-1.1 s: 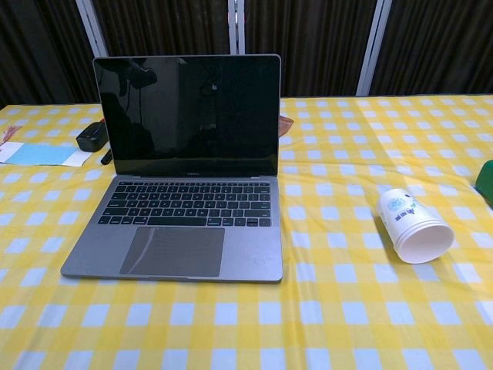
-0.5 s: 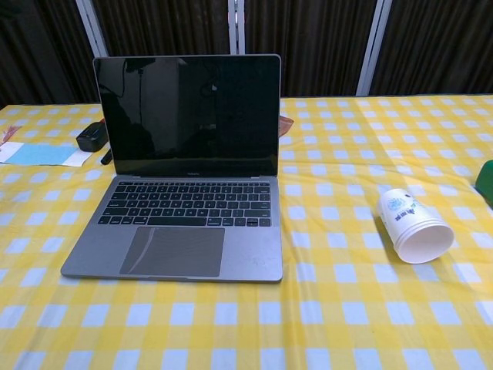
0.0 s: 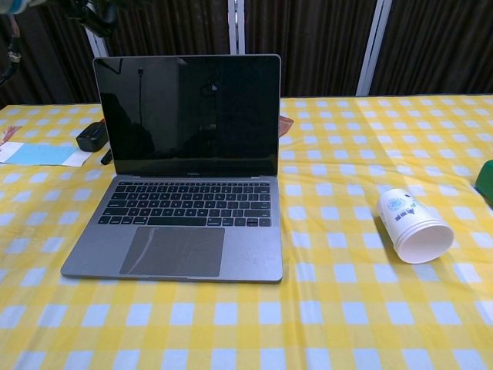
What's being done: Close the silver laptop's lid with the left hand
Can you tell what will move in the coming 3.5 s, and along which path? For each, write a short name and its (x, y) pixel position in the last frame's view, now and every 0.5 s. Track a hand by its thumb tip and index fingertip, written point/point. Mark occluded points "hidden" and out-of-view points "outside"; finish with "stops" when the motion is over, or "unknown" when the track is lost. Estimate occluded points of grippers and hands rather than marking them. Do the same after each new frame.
silver laptop: (183, 170) (183, 170) (183, 173) (183, 181) (182, 203) (183, 232) (183, 240) (187, 241)
five-fingered robot hand: (106, 35)/(143, 9) (136, 64)/(168, 61) (130, 60)/(161, 63) (116, 72)/(153, 76) (103, 111)/(148, 117) (112, 177)/(161, 185) (129, 208)/(179, 214) (136, 195)/(182, 201)

